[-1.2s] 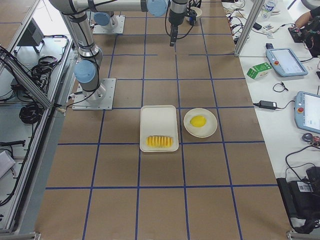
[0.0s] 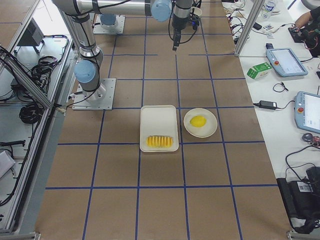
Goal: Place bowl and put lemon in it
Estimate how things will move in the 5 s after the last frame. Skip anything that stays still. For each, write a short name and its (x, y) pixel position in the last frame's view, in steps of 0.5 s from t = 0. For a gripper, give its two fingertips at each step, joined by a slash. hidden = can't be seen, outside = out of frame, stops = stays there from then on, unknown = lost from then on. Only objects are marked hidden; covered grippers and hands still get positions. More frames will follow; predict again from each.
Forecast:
yellow lemon: (198, 121) (198, 121) (198, 121) (198, 121) (198, 121) (198, 121) (198, 119) (199, 111) (201, 103) (201, 91) (195, 68)
small white bowl: (193, 14) (193, 14) (193, 14) (193, 14) (193, 14) (193, 13) (193, 14) (189, 26) (185, 39) (182, 49) (182, 49)
right gripper: (174, 50)/(175, 45) (184, 72)/(184, 66) (193, 94)/(193, 87) (202, 115)/(201, 108) (201, 120)/(201, 113) (201, 125)/(200, 118) (200, 125)/(200, 118) (201, 116)/(200, 109) (201, 108)/(201, 101) (201, 96)/(201, 90) (195, 73)/(195, 67)
left gripper: outside outside outside (190, 13)/(190, 9) (191, 11)/(191, 8) (192, 9)/(192, 7) (193, 10)/(193, 8) (189, 22)/(189, 20) (184, 34)/(184, 32) (180, 43)/(180, 40) (178, 39)/(178, 35)

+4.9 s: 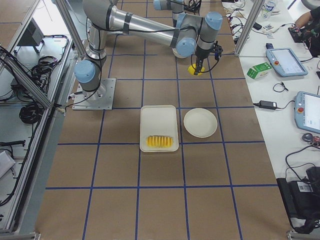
yellow lemon: (196, 70) (191, 54) (188, 45) (186, 44) (185, 46) (184, 47) (183, 49) stops
right gripper: (196, 74)/(196, 68) (191, 59)/(191, 53) (187, 50)/(187, 44) (186, 49)/(186, 43) (185, 49)/(185, 44) (184, 51)/(184, 46) (183, 52)/(183, 47) (183, 53)/(183, 47) (184, 52)/(184, 46) (183, 50)/(183, 44) (181, 46)/(181, 41)

